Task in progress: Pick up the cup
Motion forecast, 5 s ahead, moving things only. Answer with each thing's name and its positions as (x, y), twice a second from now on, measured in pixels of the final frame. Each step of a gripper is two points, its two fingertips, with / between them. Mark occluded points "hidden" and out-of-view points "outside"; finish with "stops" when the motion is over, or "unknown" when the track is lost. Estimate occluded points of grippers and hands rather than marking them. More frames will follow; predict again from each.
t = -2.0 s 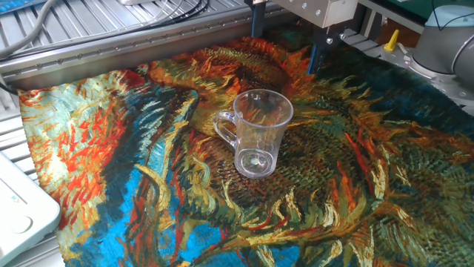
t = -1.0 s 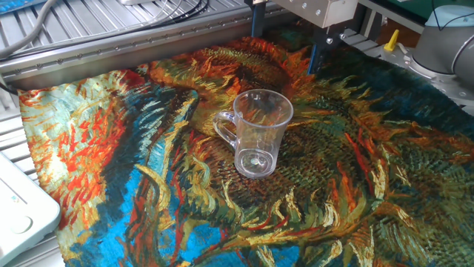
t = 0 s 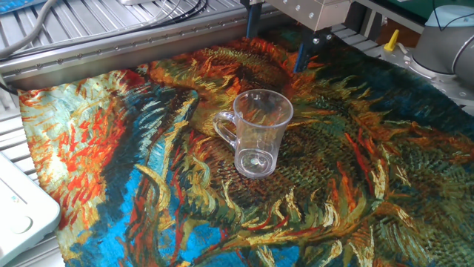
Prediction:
gripper: (277, 46)/(274, 44) (277, 46)/(273, 44) (276, 46)/(273, 44) (276, 46)/(273, 44) (276, 46)/(273, 44) (277, 47)/(273, 45) (277, 48)/(273, 46) (276, 48)/(273, 46) (277, 49)/(273, 47) (291, 56)/(287, 54) (297, 62)/(293, 60)

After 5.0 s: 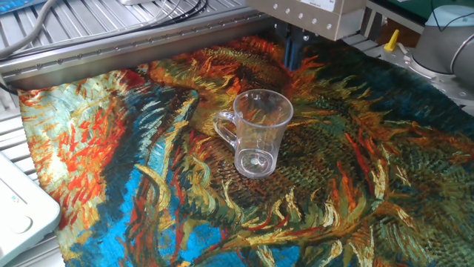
gripper: (297, 61)/(293, 60) (291, 58)/(287, 56) (298, 55)/(294, 54) (295, 53)/(292, 52) (290, 52)/(287, 50) (282, 52)/(279, 50) (282, 56)/(279, 54) (281, 60)/(271, 54) (295, 71)/(263, 53) (292, 97)/(236, 65) (287, 111)/(235, 75)

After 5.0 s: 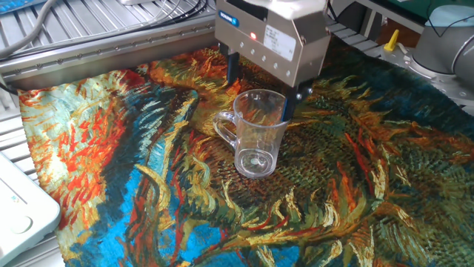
gripper: (287, 112)/(235, 75) (291, 117)/(241, 81) (292, 119)/(242, 83) (291, 116)/(240, 79) (302, 115)/(248, 81) (299, 118)/(246, 85) (284, 121)/(238, 90) (276, 129)/(235, 100) (279, 125)/(238, 97) (286, 127)/(234, 93) (290, 130)/(238, 95)

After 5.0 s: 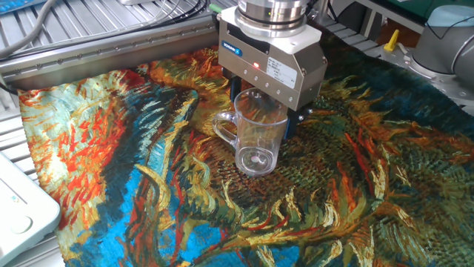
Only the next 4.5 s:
clear plastic cup: (257, 131) (256, 131) (256, 131) (256, 130) (253, 128) (251, 119) (249, 108) (248, 99) (249, 93) (249, 91)
gripper: (290, 130)/(238, 95) (286, 125)/(245, 98) (286, 124)/(245, 96) (285, 124)/(244, 96) (283, 122)/(242, 95) (282, 113)/(240, 86) (282, 100)/(238, 73) (281, 85)/(236, 59) (282, 79)/(236, 53) (283, 78)/(237, 53)

